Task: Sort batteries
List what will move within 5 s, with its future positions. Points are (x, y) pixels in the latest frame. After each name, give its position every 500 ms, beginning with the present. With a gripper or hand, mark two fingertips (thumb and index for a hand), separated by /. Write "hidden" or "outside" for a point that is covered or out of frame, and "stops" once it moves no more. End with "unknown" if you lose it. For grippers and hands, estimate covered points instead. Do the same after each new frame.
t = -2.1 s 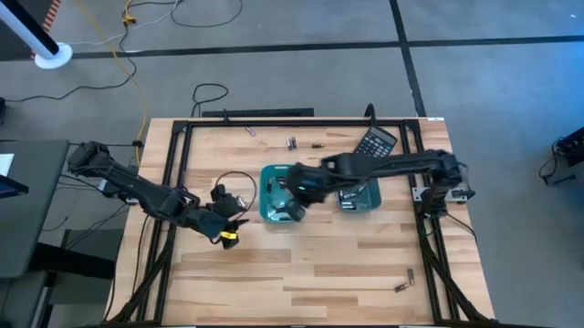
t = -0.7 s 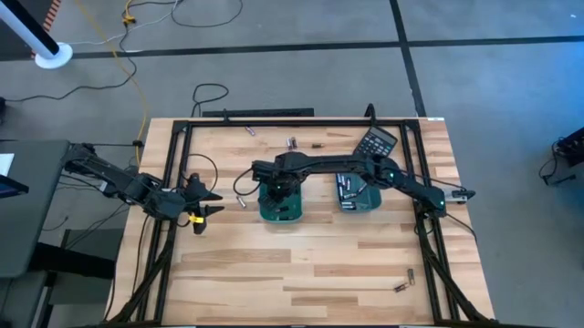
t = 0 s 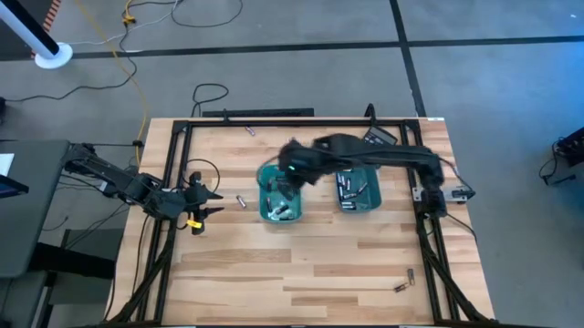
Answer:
human hand: outside outside outside outside outside outside (206, 282)/(190, 274) (207, 277)/(191, 270) (208, 280)/(193, 273) (208, 288)/(194, 283) (205, 305)/(192, 302)
robot's left gripper: (223, 198)/(224, 207) (224, 198)/(224, 207) (229, 201)/(230, 210) (242, 185)/(246, 193) (242, 153)/(247, 160) (250, 131)/(250, 139) (253, 125)/(251, 132) (248, 126)/(245, 132) (251, 133)/(247, 138) (249, 138)/(249, 140) (253, 135)/(252, 137)
robot's right gripper: (288, 179)/(295, 173) (338, 203)/(344, 198) (370, 225)/(377, 221) (383, 222)/(388, 218) (385, 217)/(389, 213) (382, 208)/(387, 207) (377, 200)/(382, 200) stops

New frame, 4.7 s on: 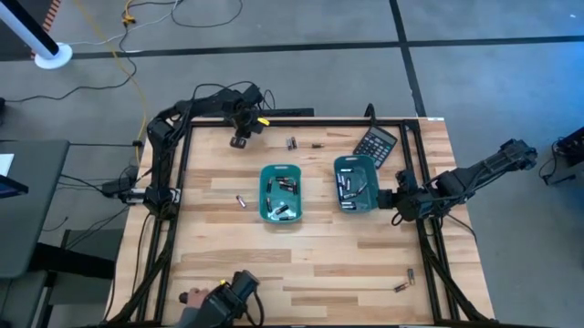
human hand: (208, 292)/(194, 289) (203, 313)/(191, 311) outside outside outside outside outside outside outside outside outside
robot's left gripper: (250, 140)/(250, 141) (257, 132)/(257, 134) (299, 144)/(299, 146) (342, 168)/(343, 170) (353, 181)/(354, 183) (350, 181)/(352, 186) (349, 180)/(351, 185) (329, 178)/(330, 183) (301, 183)/(302, 189) (258, 202)/(259, 207) (244, 217)/(245, 223)
robot's right gripper: (376, 198)/(381, 198) (377, 202)/(382, 200) (384, 220)/(388, 217) (386, 225)/(390, 222) (386, 225)/(390, 222) (386, 226)/(389, 222) (385, 227)/(389, 223) (385, 231)/(389, 228) (380, 247)/(386, 245) (374, 282)/(380, 279) (375, 297)/(384, 292)

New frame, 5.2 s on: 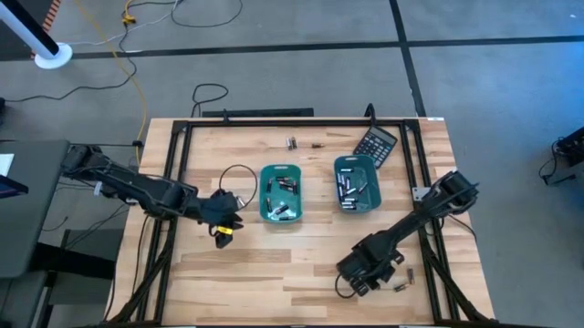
black and copper battery: (401, 287) (401, 287) (402, 290) (411, 292) stops
robot's right gripper: (378, 290)/(386, 284) (387, 293)/(391, 285) (400, 299)/(401, 289) (408, 293)/(410, 283) (403, 285)/(412, 279) (404, 277)/(412, 271) (409, 285)/(415, 279) (413, 283)/(414, 281) (404, 275)/(405, 274) (372, 256)/(373, 255) (310, 207)/(311, 207)

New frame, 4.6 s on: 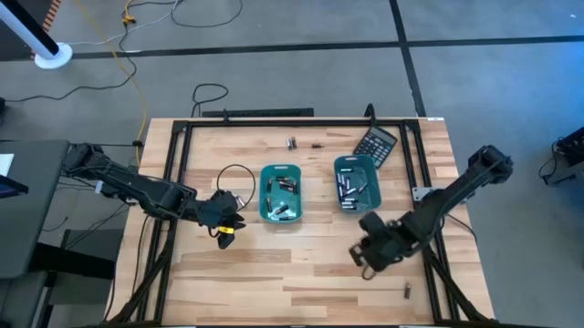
robot's left gripper: (245, 220)/(246, 226) (245, 220)/(246, 225) (246, 213)/(247, 218) (244, 211)/(246, 215) (244, 209)/(246, 214) (244, 210)/(246, 214) (243, 214)/(245, 218) (237, 216)/(238, 222) (238, 210)/(239, 215) (243, 192)/(243, 198) (244, 199)/(240, 203)
robot's right gripper: (362, 247)/(363, 246) (300, 198)/(301, 197) (278, 188)/(278, 187) (279, 193)/(280, 192) (275, 194)/(279, 188) (277, 183)/(281, 176) (307, 196)/(312, 190) (321, 242)/(328, 236) (347, 274)/(355, 271) (356, 280)/(364, 278) (360, 282)/(367, 279)

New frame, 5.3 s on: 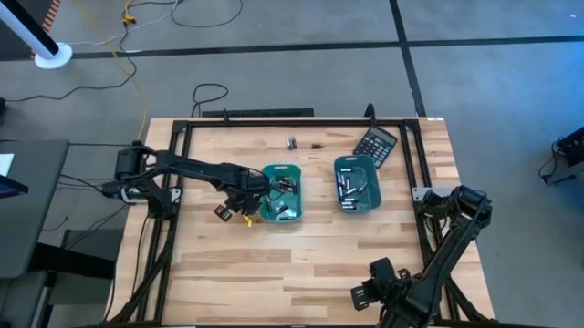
robot's left gripper: (243, 202)/(239, 206) (241, 204)/(240, 205) (245, 199)/(244, 201) (254, 186)/(254, 188) (298, 172)/(298, 174) (350, 176)/(350, 178) (359, 185)/(360, 188) (358, 182)/(359, 188) (352, 177)/(354, 184) (329, 186)/(330, 194) (307, 205)/(308, 213)
robot's right gripper: (363, 282)/(370, 279) (364, 284)/(371, 281) (365, 284)/(372, 281) (366, 288)/(372, 284) (367, 268)/(372, 265) (376, 256)/(380, 252) (376, 263)/(380, 258) (378, 265)/(382, 261) (377, 263)/(380, 259) (365, 253)/(370, 249) (345, 249)/(354, 241)

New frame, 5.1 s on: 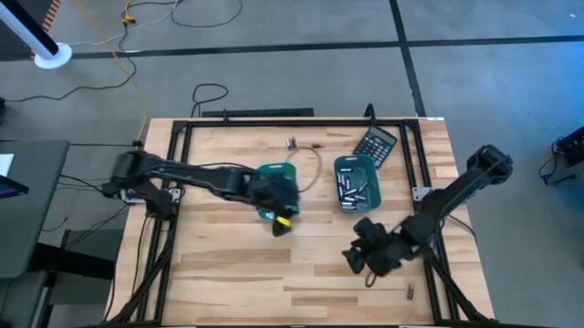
robot's left gripper: (298, 205)/(299, 213) (268, 216)/(270, 222) (265, 225)/(266, 231) (268, 220)/(270, 227) stops
robot's right gripper: (342, 252)/(351, 243) (374, 259)/(388, 253) (401, 285)/(415, 278) (418, 291)/(431, 281) (407, 293)/(423, 288) (405, 298)/(421, 293) (392, 298)/(407, 296) (400, 310)/(416, 307) (407, 323)/(422, 317) (406, 304)/(422, 299) (402, 297)/(418, 293)

